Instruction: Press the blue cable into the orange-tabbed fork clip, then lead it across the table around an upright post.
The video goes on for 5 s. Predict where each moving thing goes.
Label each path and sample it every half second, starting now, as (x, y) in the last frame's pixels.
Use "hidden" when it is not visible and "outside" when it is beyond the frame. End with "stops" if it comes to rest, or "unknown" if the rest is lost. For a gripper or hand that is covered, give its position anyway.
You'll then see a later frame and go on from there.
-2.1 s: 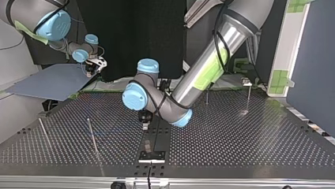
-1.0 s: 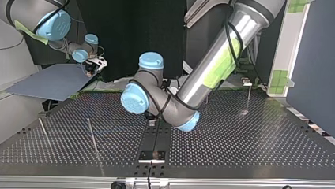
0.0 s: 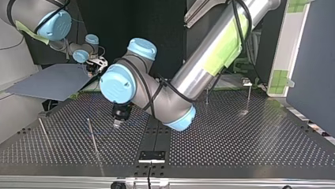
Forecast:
robot's left gripper: (118, 122) (97, 121) (106, 114) (109, 116) (108, 119) (110, 119) (112, 120) (114, 117) (116, 117) (119, 120) (124, 118)

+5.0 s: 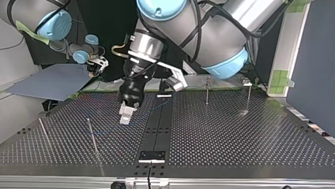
robot's left gripper: (124, 118) (133, 111) (139, 100) (153, 90) (162, 81) (172, 71) (183, 61) (190, 49) (189, 45) stops

